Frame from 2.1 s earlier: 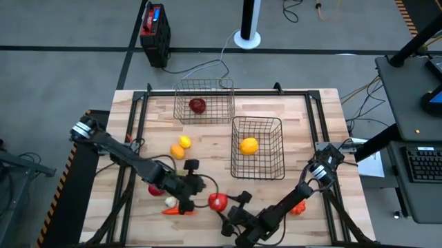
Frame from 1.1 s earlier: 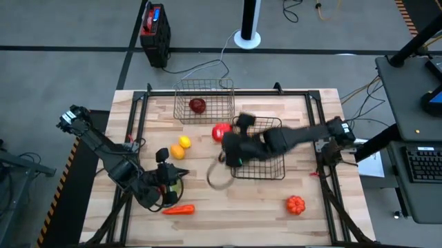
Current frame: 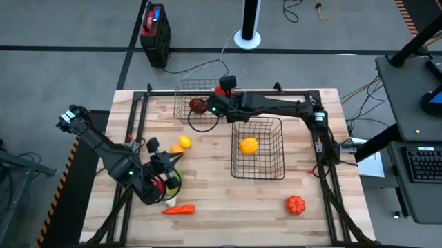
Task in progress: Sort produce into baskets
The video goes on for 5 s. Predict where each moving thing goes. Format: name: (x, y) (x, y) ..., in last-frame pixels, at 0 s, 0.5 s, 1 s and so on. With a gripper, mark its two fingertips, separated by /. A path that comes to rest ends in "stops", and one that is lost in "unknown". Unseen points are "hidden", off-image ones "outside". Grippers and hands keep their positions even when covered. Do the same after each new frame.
red-orange pomegranate: (222, 92) (233, 99) (231, 161) (233, 164) (234, 165) (233, 165) (233, 165) (233, 165) (232, 161) (227, 160) (223, 167)
robot's left gripper: (184, 153)/(184, 153) (196, 176)/(196, 176) (199, 165)/(199, 165) (211, 152)/(211, 169) (224, 152)/(221, 174) (233, 152)/(229, 174) (232, 156)/(228, 173) (231, 157)/(229, 171) (229, 152)/(227, 167) (224, 145)/(224, 160) (222, 162)/(220, 176)
robot's right gripper: (228, 99)/(226, 85) (239, 107)/(237, 93) (239, 164)/(238, 154) (241, 166)/(240, 161) (241, 166)/(240, 162) (240, 167)/(239, 162) (240, 167)/(238, 163) (240, 167)/(238, 162) (240, 166)/(241, 159) (242, 165)/(248, 155) (241, 179)/(246, 160)

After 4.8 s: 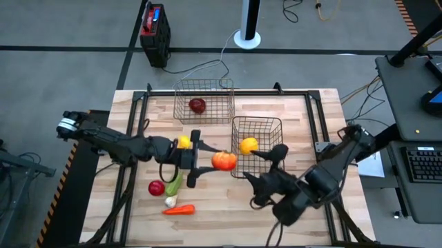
red-orange pomegranate: (224, 161) (222, 177) (222, 178) (222, 176) (222, 159) (216, 116) (214, 99) (215, 100) hidden hidden hidden
robot's left gripper: (221, 154)/(220, 168) (220, 170)/(219, 181) (220, 172)/(219, 184) (220, 169)/(219, 181) (218, 148)/(221, 166) (200, 150)/(207, 167) (185, 151)/(194, 168) (182, 146)/(193, 162) (173, 137)/(186, 151) (168, 135)/(181, 150) (168, 135)/(181, 150)
robot's right gripper: (244, 173)/(250, 154) (234, 185)/(238, 166) (227, 187)/(229, 167) (227, 182)/(229, 169) (226, 165)/(229, 153) (217, 118)/(220, 106) (222, 109)/(224, 99) (220, 108)/(223, 98) (214, 106)/(218, 96) (221, 103)/(226, 94) (222, 110)/(227, 101)

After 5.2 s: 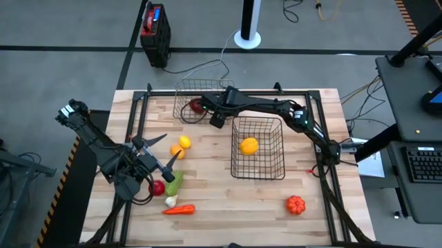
robot's left gripper: (168, 135)/(181, 150) (168, 135)/(181, 150) (168, 135)/(181, 150) (172, 139)/(183, 154) (175, 143)/(186, 158) (175, 143)/(186, 158) (179, 148)/(188, 164) (187, 165)/(190, 181) (178, 157)/(174, 170) (181, 148)/(176, 159) (180, 149)/(176, 160)
robot's right gripper: (221, 110)/(226, 101) (221, 110)/(225, 100) (221, 111)/(226, 99) (217, 117)/(221, 106) (217, 133)/(218, 129) (219, 118)/(219, 118) (220, 134)/(220, 134) (235, 152)/(235, 152) (244, 154)/(244, 154) (247, 149)/(247, 149) (247, 150)/(247, 150)

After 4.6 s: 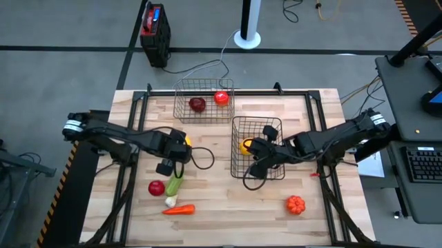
small yellow-orange mango: hidden hidden hidden hidden hidden (191, 100) (194, 95) (189, 109) (187, 114) stops
robot's left gripper: (180, 148)/(175, 160) (179, 149)/(175, 160) (178, 149)/(174, 160) (179, 150)/(177, 159) (194, 128)/(195, 139) (192, 88)/(200, 96) (195, 87)/(202, 95) (193, 89)/(203, 98) (199, 101)/(207, 113) (207, 142)/(208, 158) (205, 163)/(204, 180)
robot's right gripper: (247, 150)/(247, 150) (247, 150)/(247, 150) (247, 150)/(247, 150) (247, 150)/(247, 150) (247, 151)/(247, 151) (243, 153)/(243, 153) (242, 153)/(242, 153) (242, 154)/(242, 154) (256, 182)/(256, 182) (303, 209)/(303, 209) (303, 210)/(308, 206)

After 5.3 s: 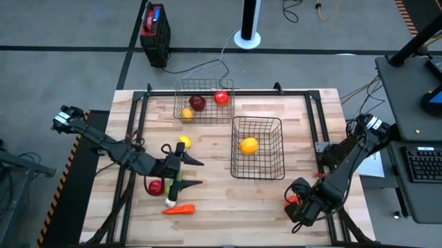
robot's right gripper: (299, 212)/(310, 204) (294, 211)/(309, 203) (292, 210)/(308, 202) (292, 207)/(308, 200) (288, 206)/(303, 200) (285, 207)/(300, 200) (271, 225)/(278, 210) (285, 216)/(294, 202) (289, 217)/(294, 199) (293, 212)/(300, 196) (293, 213)/(301, 197)

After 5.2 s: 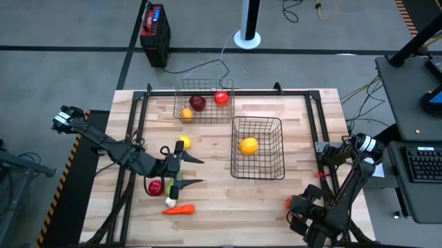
small orange pumpkin: (295, 204) (297, 204) hidden hidden (276, 196) (268, 176) (261, 157) (264, 161) (265, 161) stops
robot's right gripper: (293, 213)/(300, 197) (292, 213)/(300, 198) (295, 213)/(302, 200) (296, 213)/(301, 202) (279, 209)/(285, 198) (255, 179)/(260, 167) (255, 161)/(258, 150) (256, 162)/(258, 151) (256, 166)/(256, 154) (255, 165)/(256, 152) (252, 160)/(254, 147)

